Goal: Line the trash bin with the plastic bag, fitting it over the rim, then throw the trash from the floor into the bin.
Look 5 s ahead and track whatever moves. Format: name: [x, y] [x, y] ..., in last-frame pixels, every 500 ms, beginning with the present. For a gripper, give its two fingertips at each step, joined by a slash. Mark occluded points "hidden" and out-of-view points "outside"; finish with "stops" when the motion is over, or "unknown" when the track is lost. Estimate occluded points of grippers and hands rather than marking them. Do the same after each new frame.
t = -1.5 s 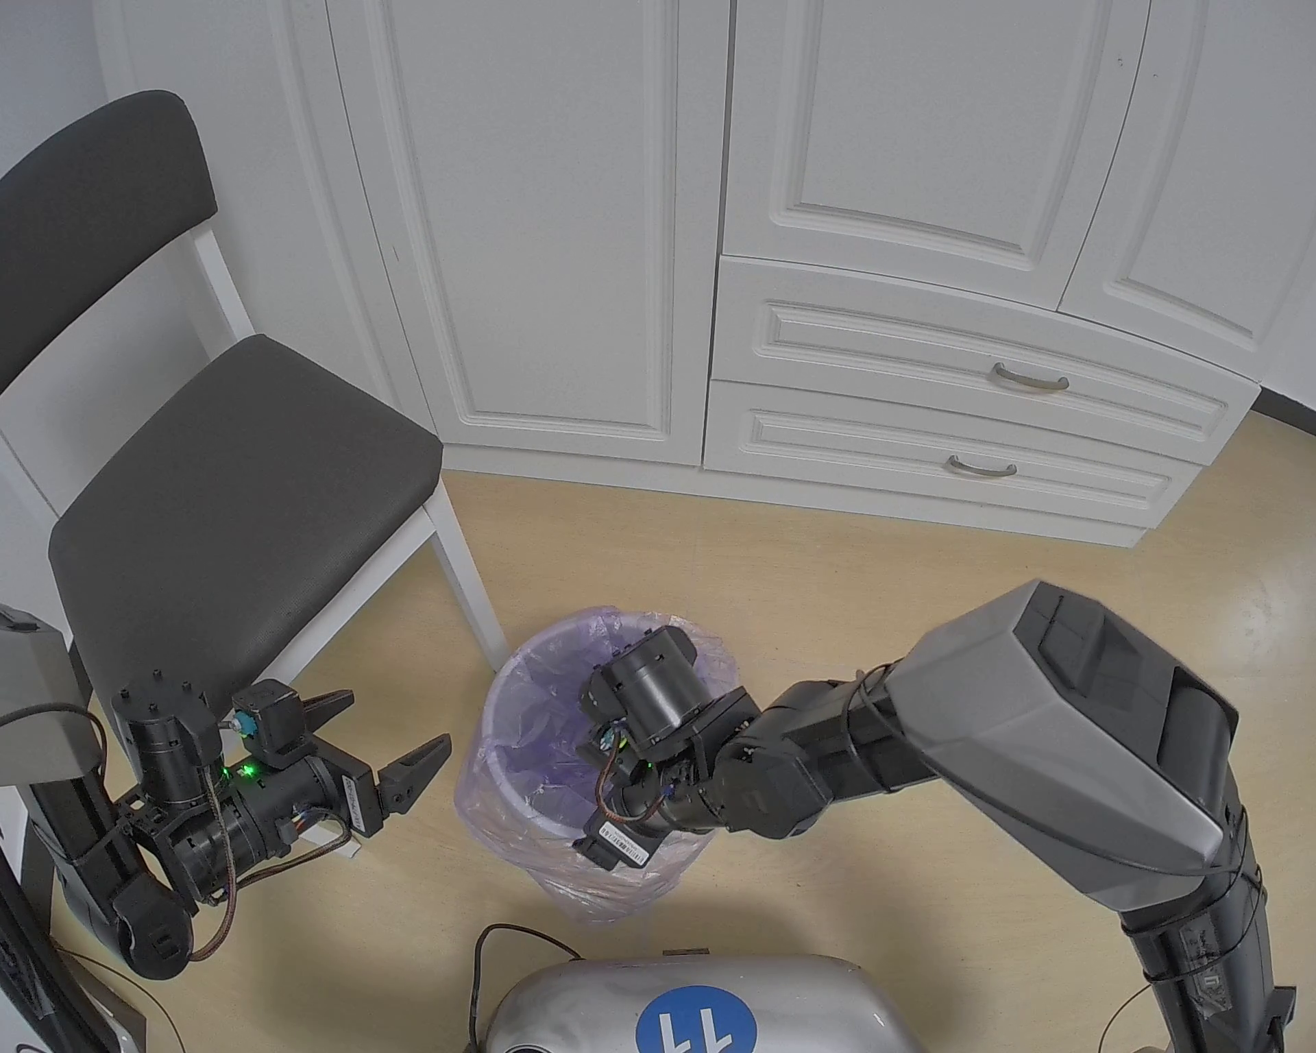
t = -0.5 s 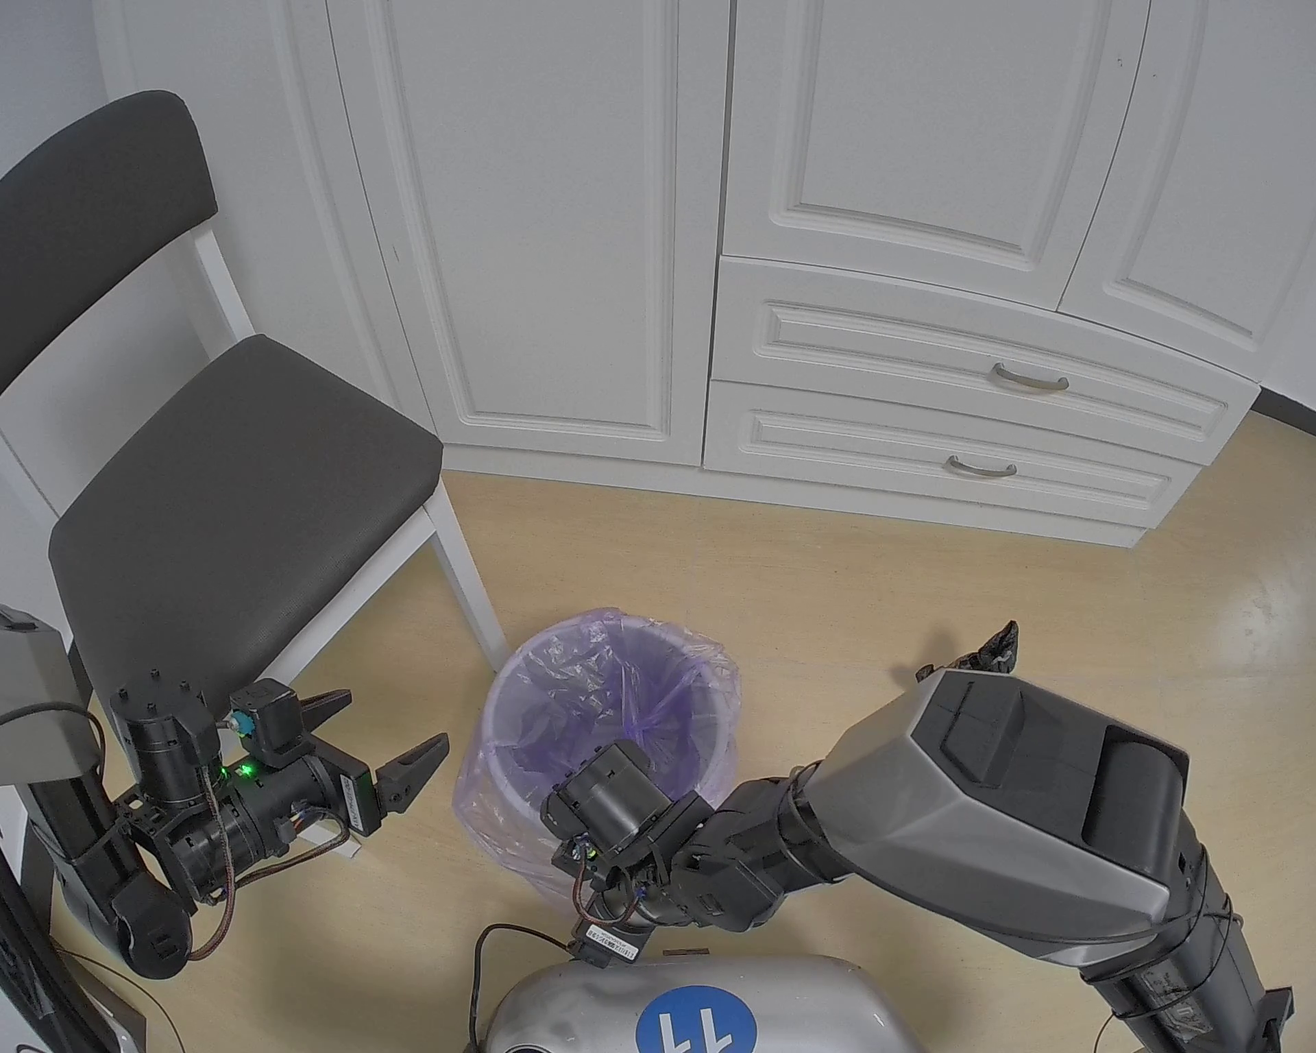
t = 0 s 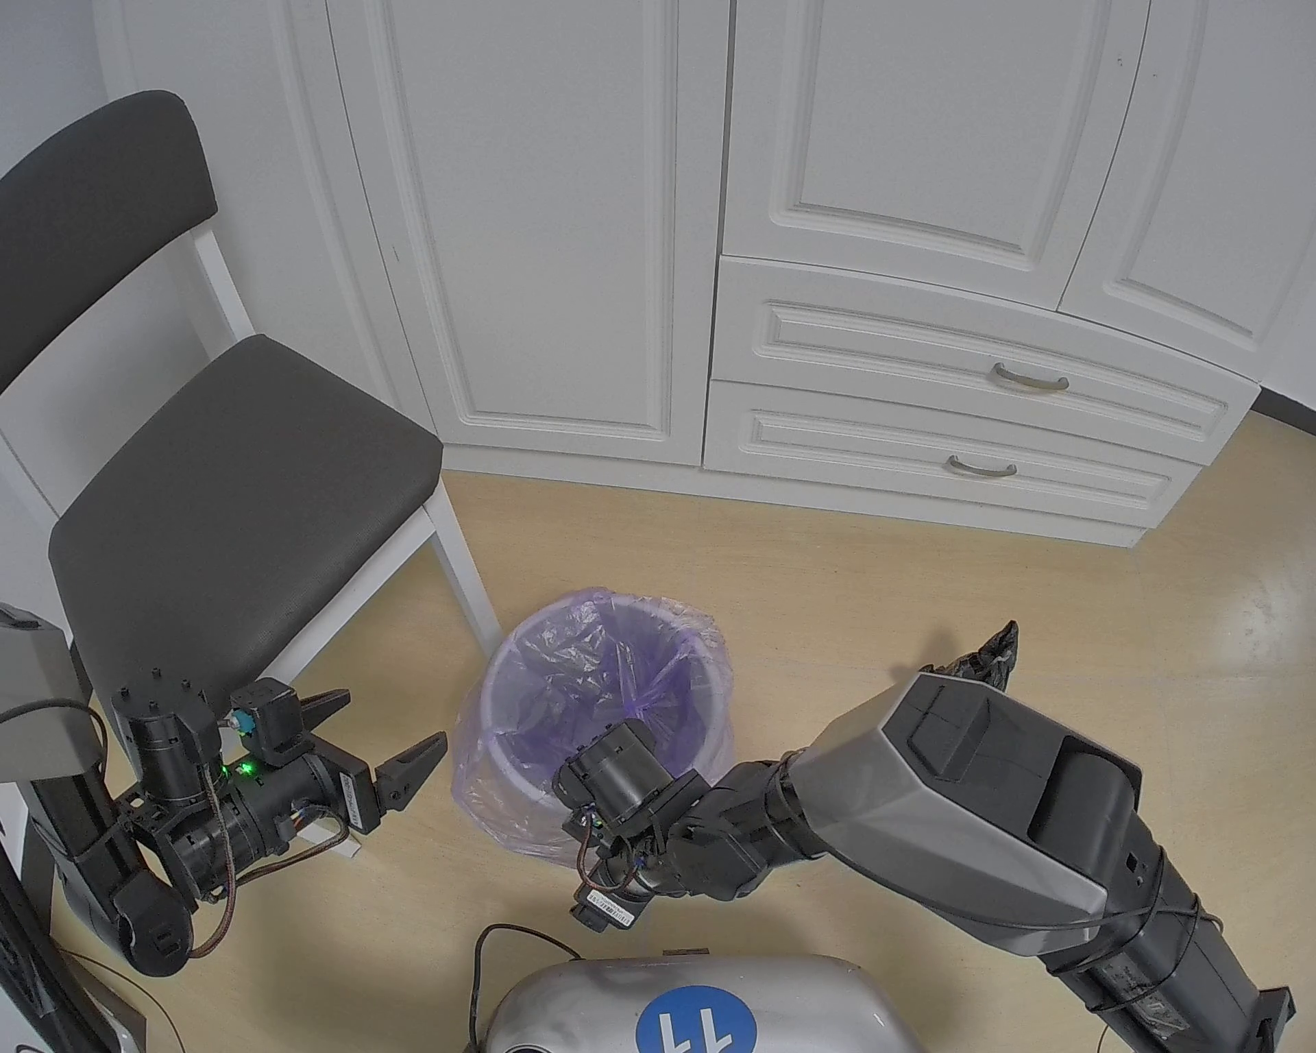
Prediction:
robot's left gripper: [346, 696]/[440, 736] [347, 699]/[441, 739] [379, 741]/[473, 792] [409, 787]/[495, 855] [436, 753]/[509, 816] [464, 753]/[468, 757] [467, 715]/[471, 718] [473, 690]/[476, 693] [476, 694]/[481, 700] [433, 673]/[490, 735] [379, 682]/[442, 752]
robot's right gripper: [579, 909]/[633, 832] [600, 909]/[655, 832] [630, 913]/[696, 829] [706, 867]/[801, 772] [819, 718]/[924, 640] [871, 655]/[973, 587] [878, 654]/[976, 590] [880, 667]/[974, 604] [881, 668]/[973, 608] [878, 674]/[967, 612] [858, 682]/[946, 623]

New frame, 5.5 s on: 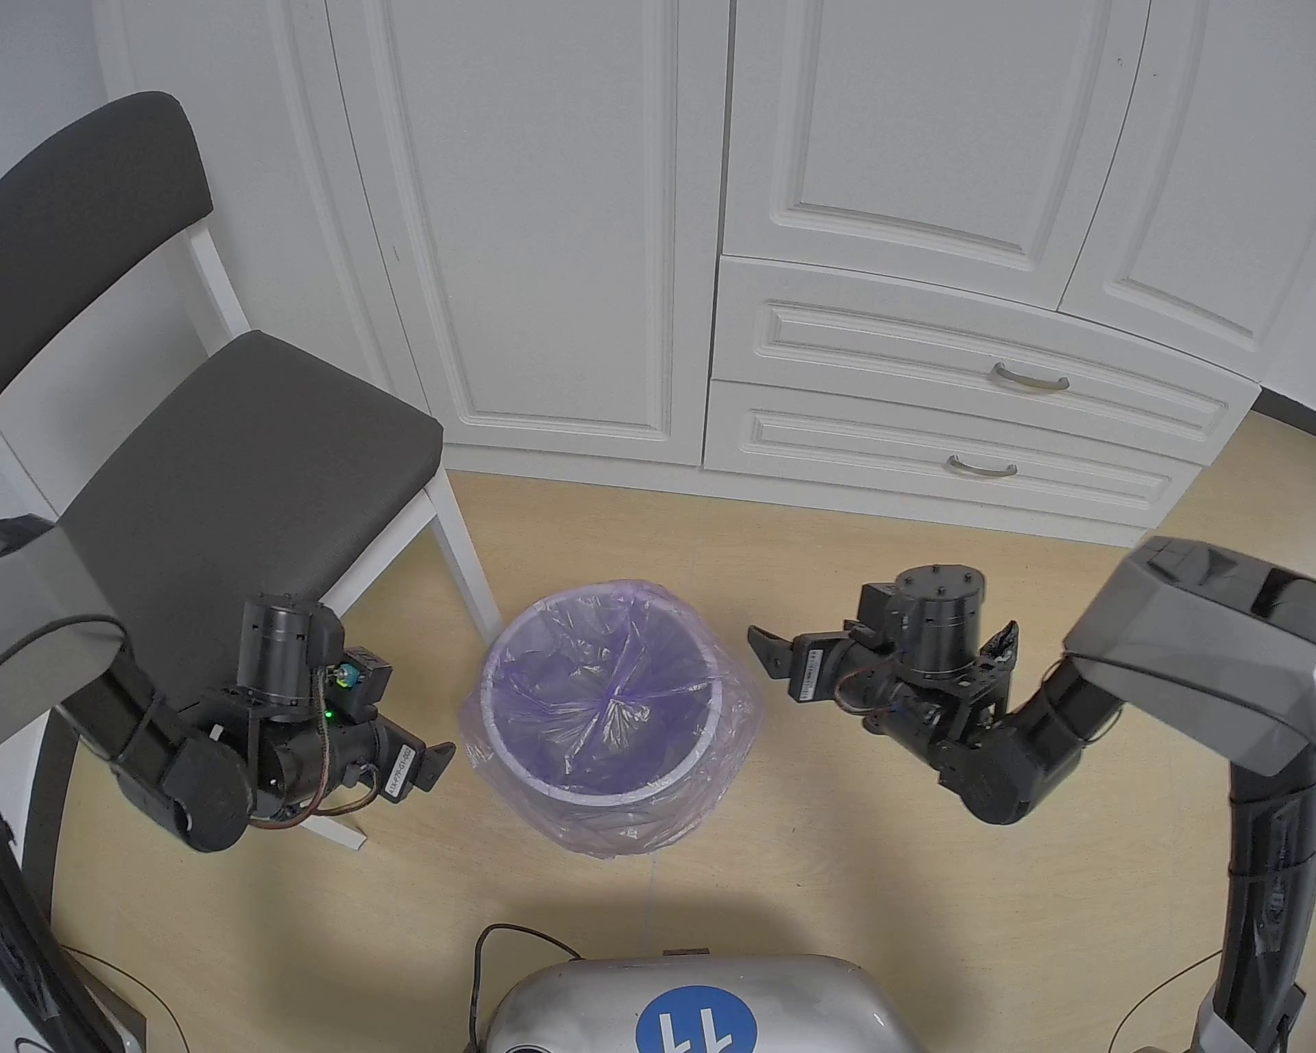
robot's left gripper: [357, 689]/[447, 746] [301, 657]/[410, 694] [283, 673]/[391, 712] [286, 678]/[394, 718] [291, 687]/[398, 727] [291, 689]/[399, 728] [270, 659]/[378, 693] [271, 662]/[379, 699] [280, 670]/[389, 710] [281, 663]/[391, 704] [278, 657]/[389, 697]
robot's right gripper: [753, 631]/[843, 626] [717, 641]/[801, 649] [734, 653]/[815, 661] [739, 680]/[817, 690] [738, 727]/[816, 732] [754, 740]/[835, 743] [745, 690]/[836, 689] [697, 702]/[725, 698] [615, 700]/[620, 699] [594, 681]/[599, 680] [623, 722]/[627, 721]

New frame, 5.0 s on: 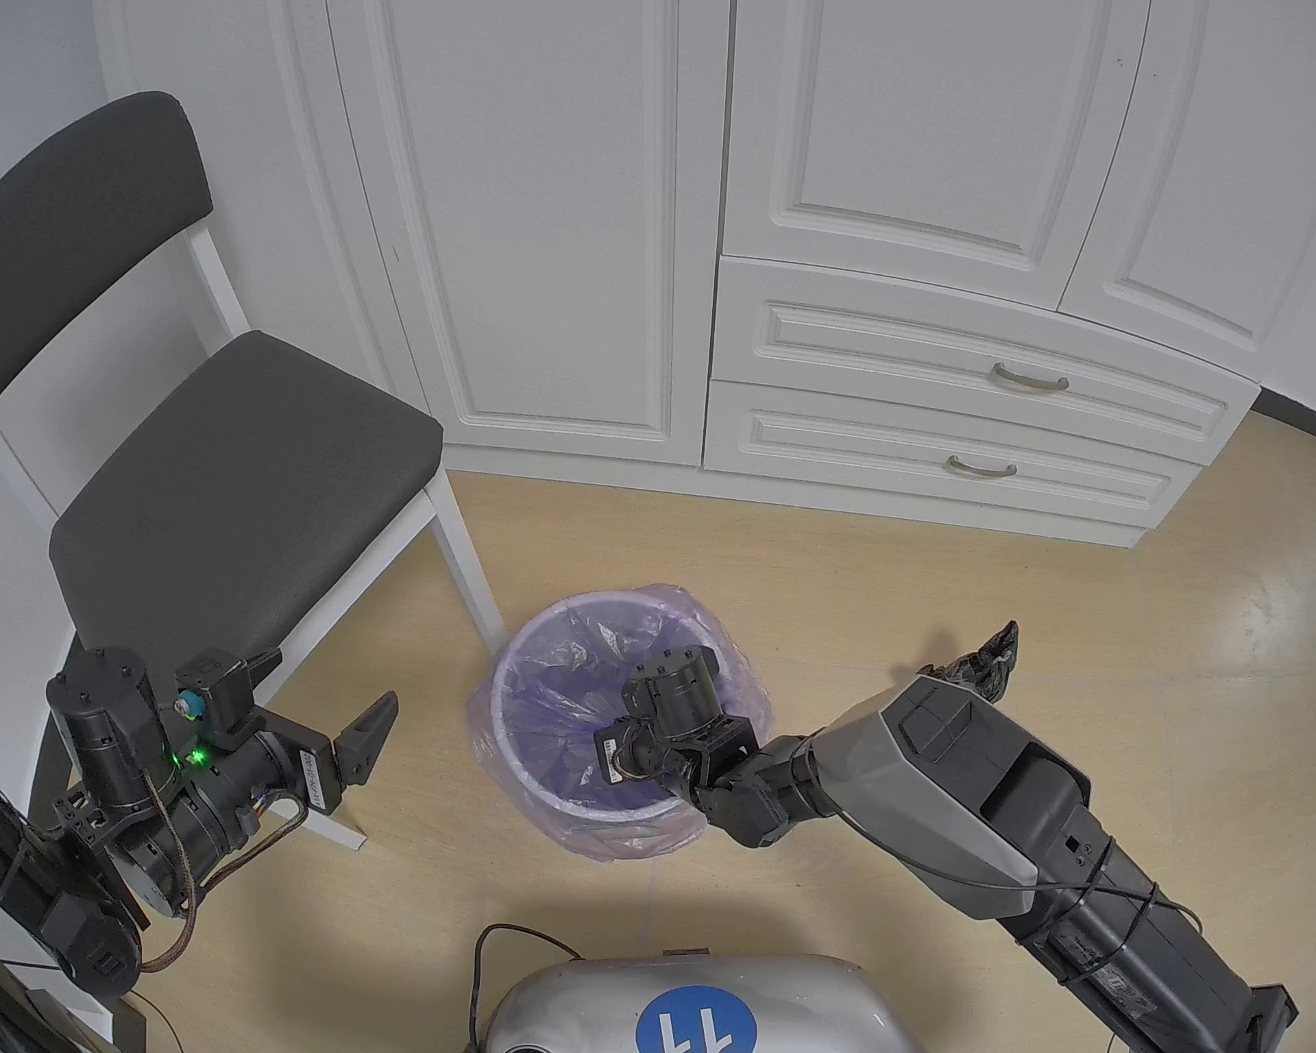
robot's left gripper: [278, 657]/[389, 697] [279, 658]/[390, 698] [281, 661]/[391, 701] [284, 663]/[395, 707] [290, 664]/[402, 713] [276, 631]/[390, 679] [235, 570]/[355, 615] [169, 503]/[291, 537] [154, 507]/[276, 527] [146, 511]/[259, 507] [139, 506]/[251, 498]
robot's right gripper: [623, 722]/[627, 721] [633, 748]/[637, 746] [631, 734]/[635, 732] [645, 693]/[650, 691] [689, 708]/[763, 682] [903, 594]/[1009, 552] [1111, 512]/[1205, 468] [1160, 501]/[1251, 454] [1164, 456]/[1252, 429] [1113, 463]/[1182, 474] [1036, 540]/[1105, 562]

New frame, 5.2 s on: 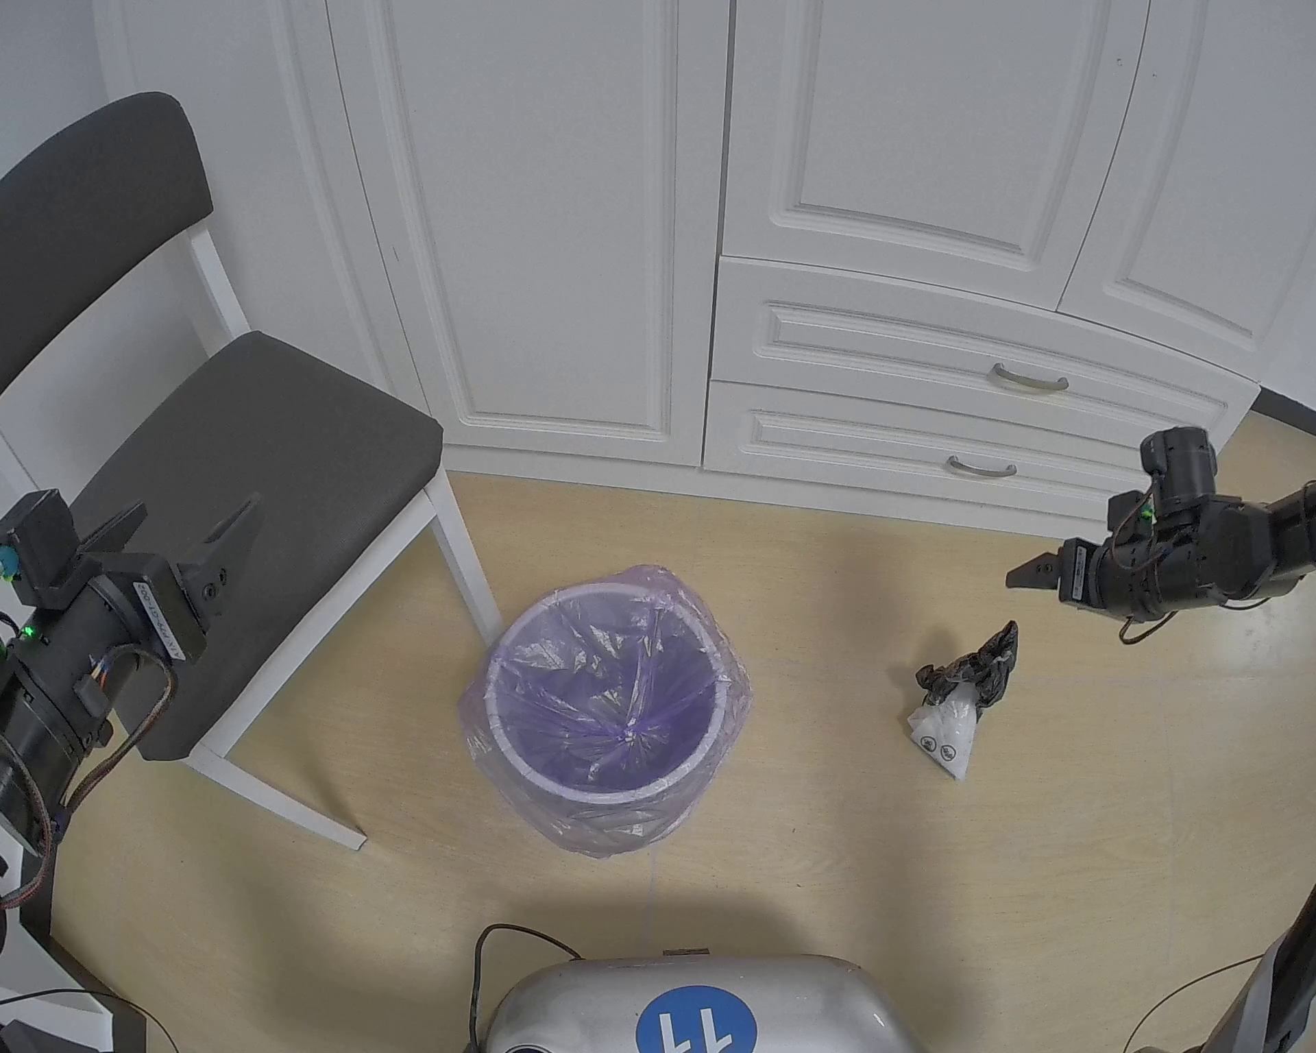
crumpled black and white wrapper: [960, 699] [960, 699] [960, 699] [960, 699] [991, 655] [1021, 596] [966, 497] [820, 469] [605, 642] [615, 652] [619, 667]
robot's left gripper: [142, 509]/[253, 502] [149, 517]/[261, 512] [152, 520]/[265, 516] [128, 494]/[238, 483] [127, 492]/[237, 483] [120, 489]/[231, 484] [100, 477]/[211, 482] [85, 467]/[193, 474] [70, 455]/[175, 458] [62, 448]/[164, 449] [61, 449]/[162, 450]
robot's right gripper: [1013, 584]/[1081, 604] [989, 647]/[1052, 664] [966, 645]/[1025, 670] [949, 659]/[1005, 681] [988, 677]/[991, 678] [1044, 571]/[1048, 571] [1005, 512]/[1011, 509] [844, 470]/[852, 468] [620, 642]/[627, 641] [628, 654]/[634, 653] [633, 699]/[638, 698]

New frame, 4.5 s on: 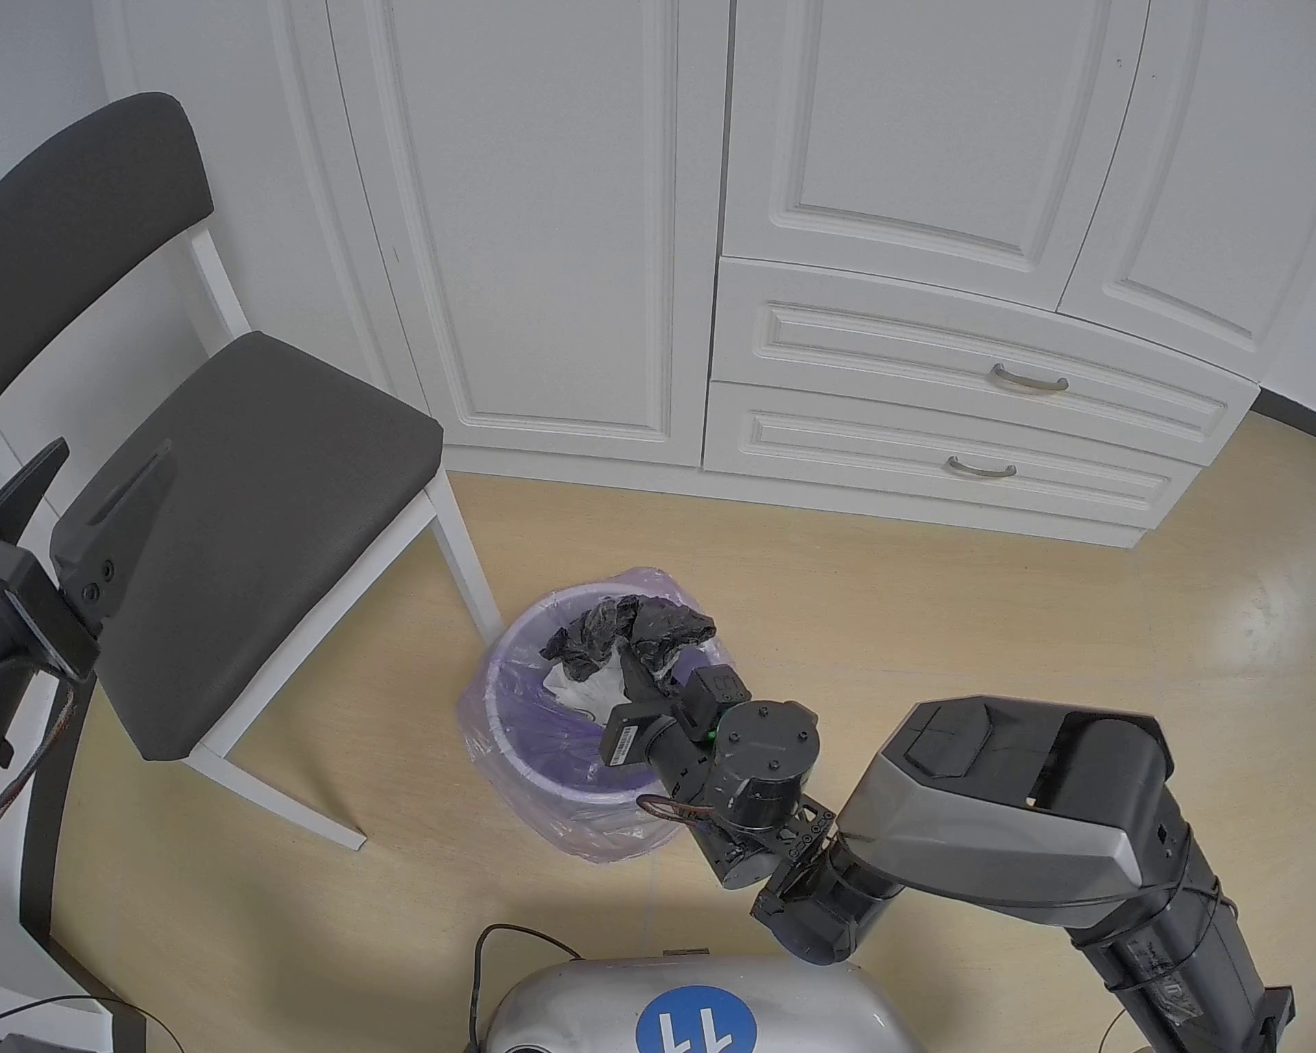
crumpled black and white wrapper: [615, 652] [619, 667] [624, 683] [625, 694] [613, 686] [604, 681] [602, 681] [602, 681] [602, 681] [621, 687] [619, 683]
robot's right gripper: [628, 654]/[634, 653] [633, 699]/[638, 698] [635, 708]/[640, 708] [589, 702]/[681, 692] [553, 696]/[654, 686] [563, 621]/[671, 622] [632, 531]/[733, 547] [642, 594]/[647, 594] [609, 572]/[614, 572] [623, 661]/[627, 661] [622, 625]/[627, 624]

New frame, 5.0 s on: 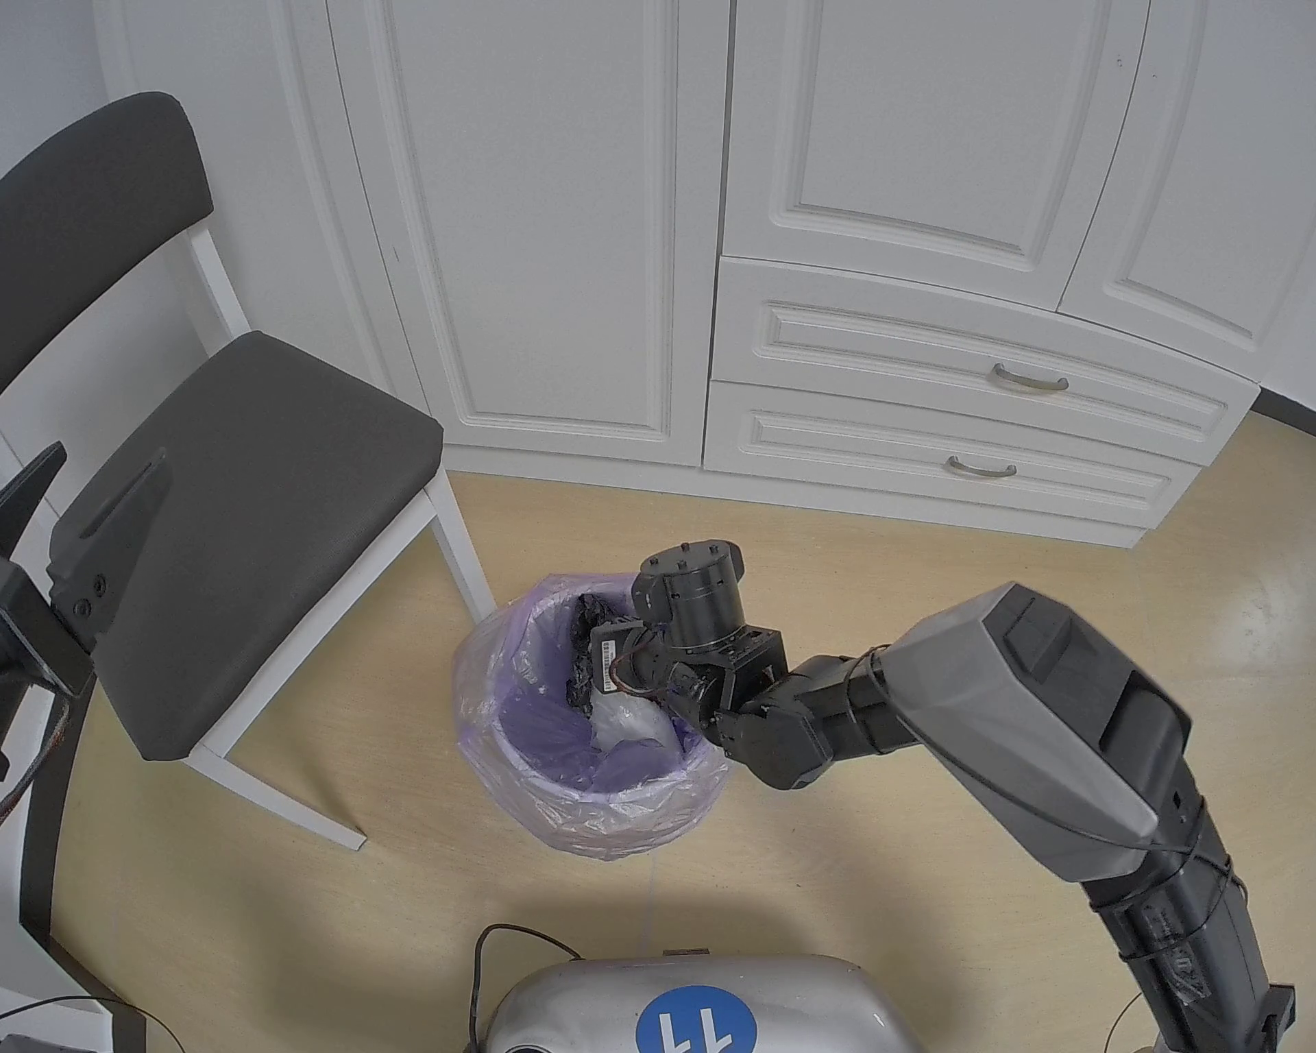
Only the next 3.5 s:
robot's left gripper: [60, 453]/[159, 458] [69, 468]/[170, 481] [15, 449]/[105, 443] outside outside outside/[4, 817] [23, 873]/[106, 896] [54, 881]/[146, 926]
robot's right gripper: [622, 625]/[627, 624] [744, 599]/[750, 597] [1121, 454]/[1127, 453] outside outside outside outside [1290, 848]/[1294, 846]

